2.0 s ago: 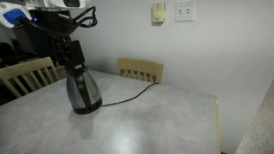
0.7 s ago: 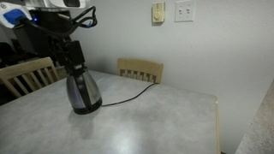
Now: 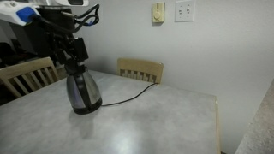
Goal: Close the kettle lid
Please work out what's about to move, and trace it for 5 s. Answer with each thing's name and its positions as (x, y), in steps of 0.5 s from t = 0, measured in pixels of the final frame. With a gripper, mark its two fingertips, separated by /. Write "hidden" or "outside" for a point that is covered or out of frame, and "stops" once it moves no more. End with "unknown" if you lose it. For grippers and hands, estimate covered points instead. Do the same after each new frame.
gripper: (82, 72)/(65, 65) (92, 69)/(74, 63) (93, 65)/(79, 57) (95, 62)/(89, 55) (90, 63)/(89, 62) (80, 68)/(80, 68) (71, 68)/(71, 68) (78, 69)/(78, 69) (80, 70)/(80, 69) (79, 71)/(78, 71) (78, 71)/(77, 71)

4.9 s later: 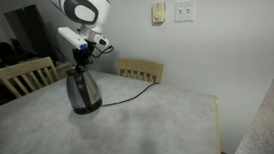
round black kettle lid: (77, 70) (77, 70) (77, 70) (76, 70) (73, 73) stops
gripper: (78, 71)/(78, 71) (77, 71)/(77, 71) (78, 71)/(78, 71) (77, 72)/(76, 72) (72, 74)/(71, 74) (72, 74)/(72, 74) (75, 72)/(75, 72) (75, 72)/(75, 72) (75, 72)/(74, 72) (75, 72)/(74, 72) (74, 68)/(72, 67)

